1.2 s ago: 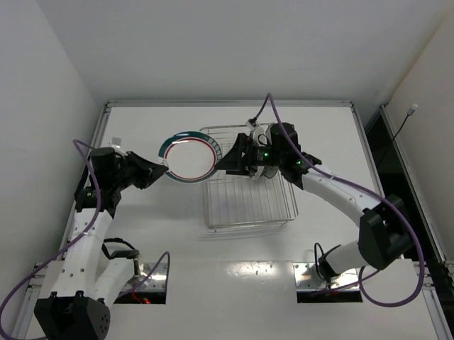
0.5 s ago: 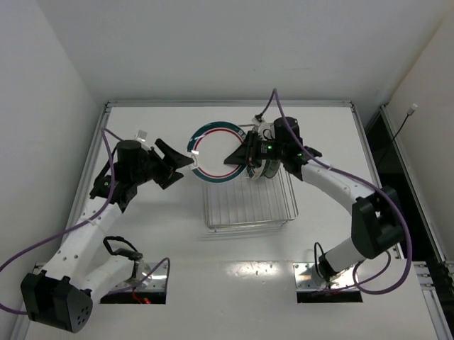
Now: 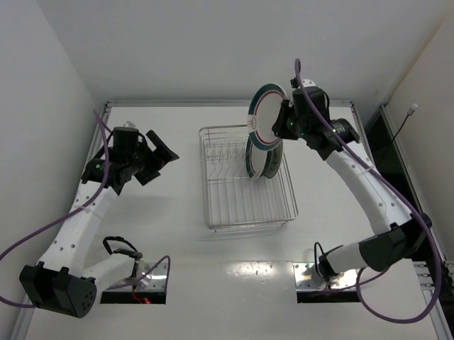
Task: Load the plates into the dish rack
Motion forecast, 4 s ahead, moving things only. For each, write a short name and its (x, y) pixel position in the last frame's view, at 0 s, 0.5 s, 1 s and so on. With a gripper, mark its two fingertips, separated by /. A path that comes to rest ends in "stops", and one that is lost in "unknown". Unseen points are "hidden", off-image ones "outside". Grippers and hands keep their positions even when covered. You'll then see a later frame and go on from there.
white plate with green and red rim: (268, 117) (261, 149) (258, 151) (257, 149) (255, 152) (255, 154) (256, 153) (255, 154) (251, 158)
robot's left gripper: (160, 172)/(176, 157) (157, 176)/(174, 162) (156, 178)/(173, 164) (155, 179)/(172, 165) (155, 179)/(172, 165) (156, 181)/(173, 167) stops
robot's right gripper: (274, 128)/(276, 128) (265, 144)/(267, 144) (264, 145)/(265, 145) (257, 141)/(259, 141) (255, 149)/(257, 149) (255, 153)/(256, 152) (258, 150)/(260, 149) (256, 153)/(258, 153) (251, 160)/(257, 159)

